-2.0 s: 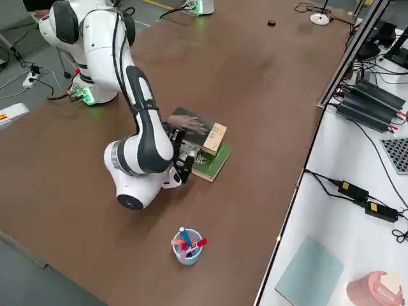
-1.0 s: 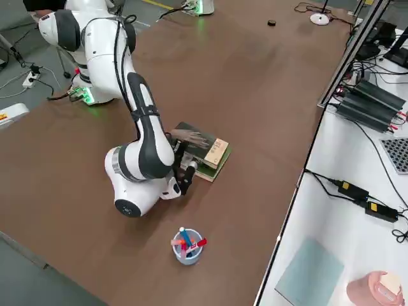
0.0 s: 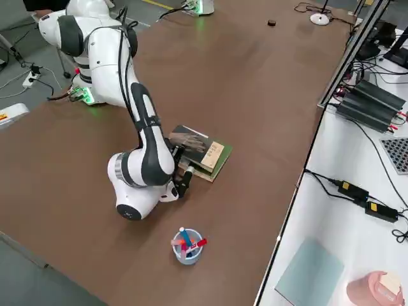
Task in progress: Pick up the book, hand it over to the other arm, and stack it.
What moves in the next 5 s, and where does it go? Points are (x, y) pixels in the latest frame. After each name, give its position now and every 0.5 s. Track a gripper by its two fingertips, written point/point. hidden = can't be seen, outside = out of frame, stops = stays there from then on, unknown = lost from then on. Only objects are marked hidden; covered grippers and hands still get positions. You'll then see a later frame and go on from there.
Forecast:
robot's right gripper: (183, 149)/(185, 146) (183, 150)/(185, 147) (184, 151)/(186, 147) (186, 152)/(187, 149) (187, 151)/(188, 148) (187, 152)/(188, 149) (186, 159)/(190, 148) (183, 161)/(188, 149) (179, 164)/(185, 150) stops

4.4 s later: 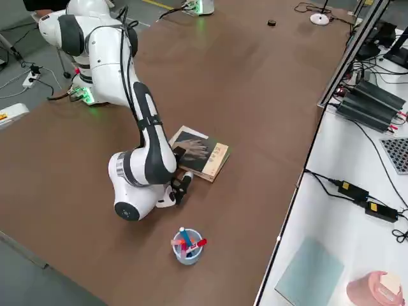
robot's right gripper: (177, 165)/(184, 150) (177, 164)/(183, 149) (176, 165)/(182, 149) (169, 170)/(177, 151) (163, 169)/(173, 149) (173, 169)/(185, 149) (185, 164)/(200, 145) (196, 159)/(213, 140) (198, 157)/(216, 139) (201, 152)/(219, 134) (210, 137)/(229, 121)

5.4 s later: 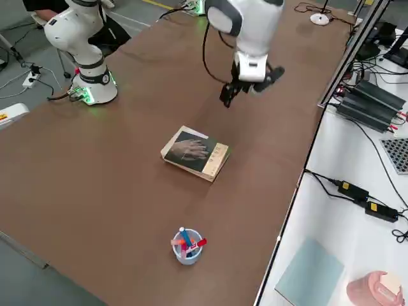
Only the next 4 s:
robot's right gripper: (228, 104)/(245, 91) (225, 75)/(242, 62) (217, 49)/(234, 37) (210, 46)/(227, 34) (209, 55)/(227, 42) (208, 57)/(225, 44) stops

